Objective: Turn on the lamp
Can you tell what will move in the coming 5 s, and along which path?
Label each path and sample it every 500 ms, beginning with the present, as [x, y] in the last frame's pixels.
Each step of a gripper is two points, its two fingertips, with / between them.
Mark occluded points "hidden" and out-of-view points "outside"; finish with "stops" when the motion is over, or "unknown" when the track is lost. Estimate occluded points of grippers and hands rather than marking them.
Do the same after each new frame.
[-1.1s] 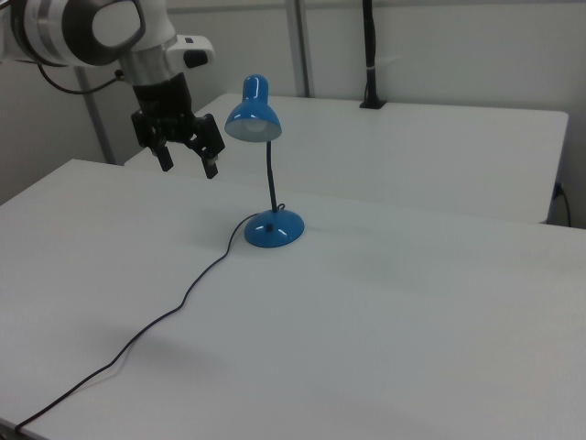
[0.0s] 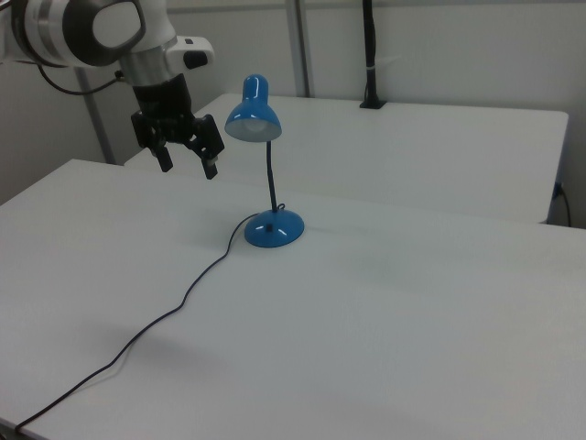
gripper: [212, 176]/[172, 170] [213, 175]/[171, 172] [218, 176]/[172, 175] [225, 200]/[200, 200] [235, 208]/[234, 208] [251, 209]/[251, 209] [259, 211]/[259, 211] [261, 222]/[261, 222] [266, 218]/[266, 218] stops

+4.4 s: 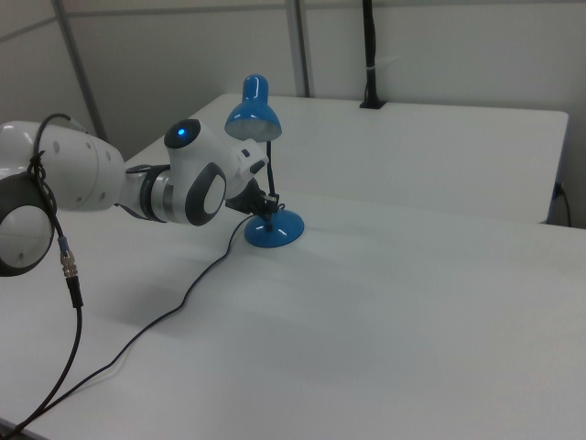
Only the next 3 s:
gripper: [269, 218]/[269, 218] [269, 221]/[269, 221] [270, 224]/[269, 224] [270, 223]/[269, 223] [267, 216]/[267, 216] [246, 221]/[238, 221] [223, 197]/[185, 195]

